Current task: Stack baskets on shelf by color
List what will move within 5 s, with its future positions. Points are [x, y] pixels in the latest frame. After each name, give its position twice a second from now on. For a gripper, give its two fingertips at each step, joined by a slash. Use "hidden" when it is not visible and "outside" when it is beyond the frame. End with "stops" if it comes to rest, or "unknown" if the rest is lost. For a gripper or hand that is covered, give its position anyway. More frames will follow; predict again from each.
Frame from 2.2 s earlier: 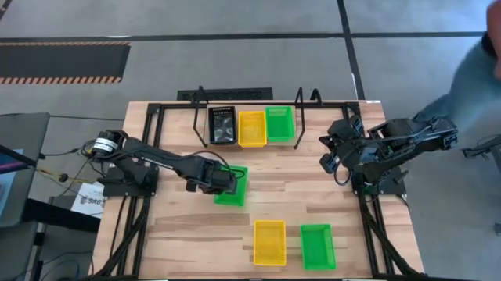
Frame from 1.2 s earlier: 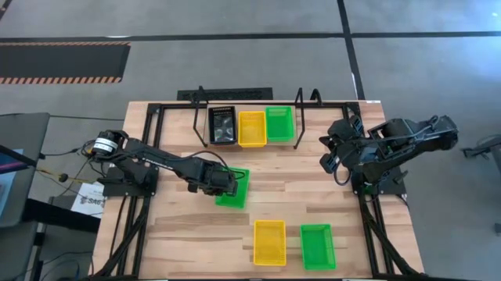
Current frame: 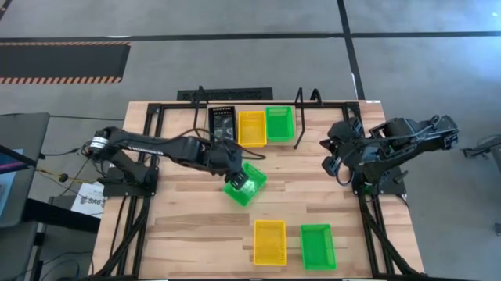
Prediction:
green plastic basket: [245, 184] [245, 184] [245, 184] [245, 185] [250, 187] [251, 187] [252, 188] [256, 190] [259, 166] [259, 130] [263, 115]
robot's left gripper: [236, 165]/[242, 171] [235, 147]/[240, 154] [223, 151]/[228, 157] [223, 168]/[227, 174] [227, 174]/[232, 180] [236, 176]/[242, 180] [238, 180]/[244, 184] [244, 184]/[248, 187] [258, 168]/[258, 168] [241, 122]/[241, 122] [241, 107]/[241, 107]
robot's right gripper: [320, 143]/[320, 143] [326, 152]/[326, 152] [326, 159]/[326, 158] [322, 170]/[322, 170] [323, 177]/[323, 177] [323, 177]/[323, 177] [323, 177]/[323, 177] [323, 177]/[323, 177] [322, 174]/[322, 174] [310, 140]/[310, 140] [281, 132]/[282, 131]

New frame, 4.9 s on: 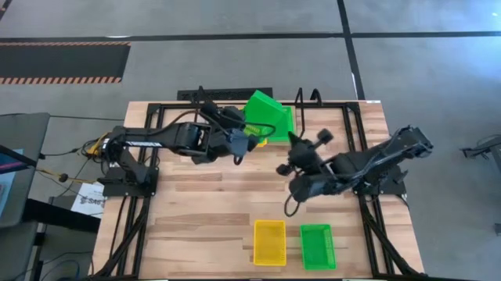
green plastic basket: [262, 116] [265, 114] [268, 111] [268, 106] [269, 105] [271, 109] [272, 112] [282, 117] [281, 125] [270, 126] [273, 121]
robot's left gripper: [242, 110]/[242, 110] [243, 106]/[243, 106] [249, 104]/[249, 104] [249, 103]/[249, 103] [254, 113]/[254, 113] [252, 124]/[252, 125] [248, 130]/[250, 132] [213, 129]/[213, 129] [190, 120]/[190, 120] [180, 129]/[180, 129] [180, 131]/[180, 131]
robot's right gripper: [288, 132]/[289, 131] [287, 119]/[292, 116] [273, 127]/[283, 120] [277, 117]/[284, 111] [284, 112]/[284, 112] [290, 110]/[290, 110] [289, 120]/[289, 120] [300, 119]/[300, 119] [292, 127]/[292, 127] [281, 121]/[281, 121] [284, 116]/[284, 116]

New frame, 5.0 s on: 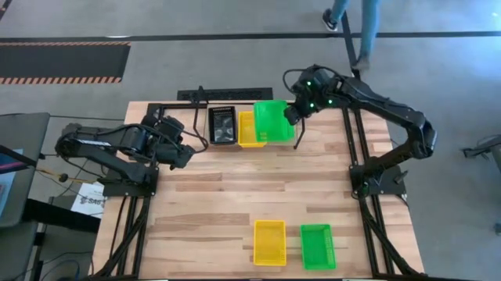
robot's left gripper: [180, 131]/[180, 131] [185, 132]/[185, 132] [191, 131]/[191, 131] stops
robot's right gripper: [284, 116]/[284, 116] [294, 113]/[294, 113] [293, 110]/[293, 110] [287, 116]/[287, 116] [288, 113]/[288, 113] [289, 110]/[289, 110] [288, 110]/[288, 110] [289, 115]/[289, 115] [287, 118]/[287, 118] [290, 121]/[290, 121] [288, 116]/[288, 116]

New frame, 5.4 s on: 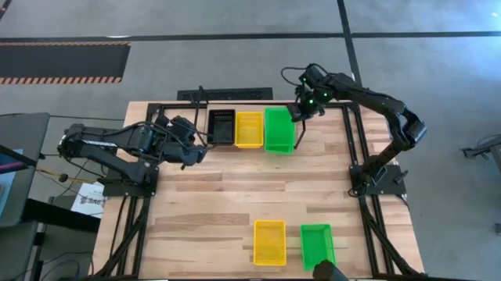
green plastic basket: [279, 126] [279, 121] [279, 115] [279, 119] [281, 117] [283, 116] [282, 123] [281, 122] [280, 125] stops
robot's right gripper: [291, 122]/[291, 122] [291, 115]/[291, 115] [291, 110]/[291, 110] [291, 113]/[291, 113] [293, 113]/[293, 113] [294, 110]/[294, 110] [294, 117]/[294, 117] [291, 116]/[291, 116] [290, 118]/[290, 118] [292, 122]/[292, 122] [282, 126]/[282, 126]

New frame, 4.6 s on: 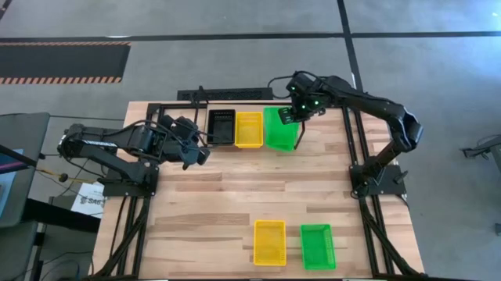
robot's right gripper: [290, 121]/[290, 121] [282, 126]/[282, 126] [282, 124]/[286, 123] [275, 107]/[282, 104] [275, 113]/[275, 113] [269, 118]/[269, 118] [271, 110]/[271, 110] [270, 112]/[270, 111] [269, 114]/[269, 114] [264, 121]/[264, 121] [264, 123]/[264, 123]

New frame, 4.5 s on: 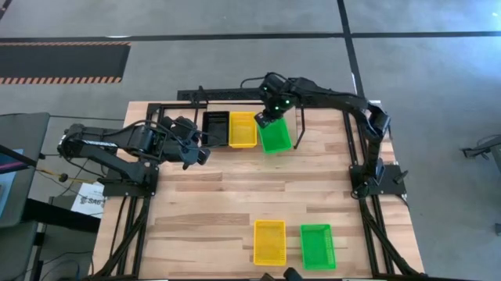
robot's right gripper: [264, 121]/[264, 121] [264, 123]/[264, 123] [269, 116]/[269, 116] [269, 117]/[269, 117] [276, 133]/[276, 133] [283, 133]/[283, 133] [278, 129]/[278, 129] [281, 142]/[281, 142] [293, 191]/[293, 191] [324, 232]/[327, 230] [328, 249]/[338, 247]

